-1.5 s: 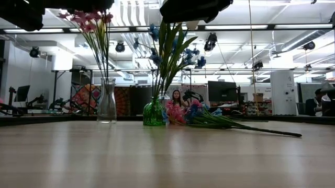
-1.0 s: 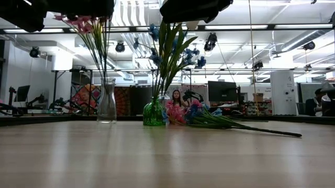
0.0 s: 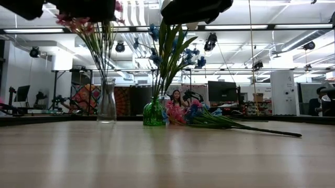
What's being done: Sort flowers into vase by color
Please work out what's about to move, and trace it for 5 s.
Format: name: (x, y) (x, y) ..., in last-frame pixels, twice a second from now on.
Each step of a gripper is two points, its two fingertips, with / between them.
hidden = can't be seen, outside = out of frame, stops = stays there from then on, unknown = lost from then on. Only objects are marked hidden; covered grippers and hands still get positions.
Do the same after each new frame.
pink flower bunch: (106, 45) (105, 42) (105, 38) (105, 37) (106, 37) (107, 38) (107, 38) (107, 39) (110, 42) stops
pink flower bunch: (90, 48) (86, 44) (83, 39) (82, 36) (83, 35) (84, 36) (84, 37) (83, 37) (87, 31) (90, 26) (90, 26)
robot's left gripper: (104, 19)/(114, 19) (96, 10)/(109, 11) (96, 10)/(110, 10) (101, 4)/(114, 4) (104, 3)/(118, 3) (105, 5)/(119, 7) (104, 5)/(123, 6) (99, 7)/(120, 10) outside/(127, 2) outside outside

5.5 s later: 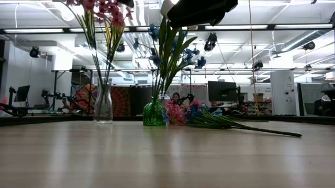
pink flower bunch: (90, 33) (93, 32) (91, 36) (92, 42) (92, 40) (91, 37) (90, 36) (90, 33) (90, 33) (90, 33) (93, 35)
robot's left gripper: outside/(131, 6) outside/(129, 13) (110, 2)/(132, 2) (110, 8)/outside (109, 1)/outside outside outside outside outside outside outside

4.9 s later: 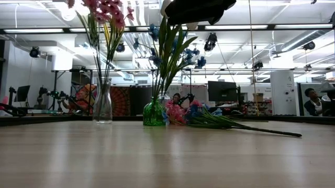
robot's right gripper: (170, 15)/(172, 23) (169, 2)/(171, 11) (169, 3)/(171, 11) (169, 2)/(171, 11) (169, 3)/(171, 11) outside outside outside outside outside outside

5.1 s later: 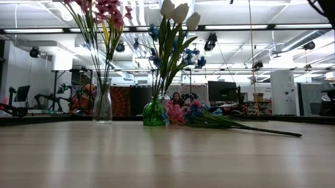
pink flower bunch: (88, 34) (88, 28) (92, 25) (92, 23) (93, 22) (94, 21) (95, 23) (92, 23) (92, 22) (96, 18) (98, 17)

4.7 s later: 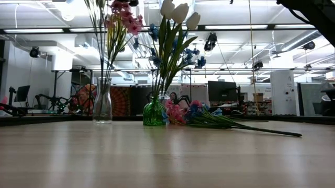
pink flower bunch: (97, 17) (98, 17) (100, 17) (101, 17) (103, 17) (104, 17) (104, 17) (106, 18) (110, 19) stops
robot's right gripper: outside outside outside outside outside outside outside outside outside stops

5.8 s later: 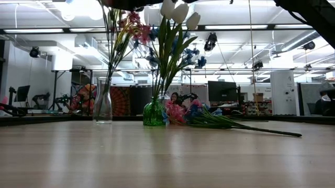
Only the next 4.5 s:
pink flower bunch: (113, 22) (112, 23) (110, 29) (107, 38) (105, 43) (104, 46) stops
robot's right gripper: (104, 3)/(104, 3) (104, 3)/(104, 3) (103, 3)/(106, 4) outside/(109, 0) outside/(113, 4) (104, 5)/(115, 9) outside/(114, 2) outside outside outside

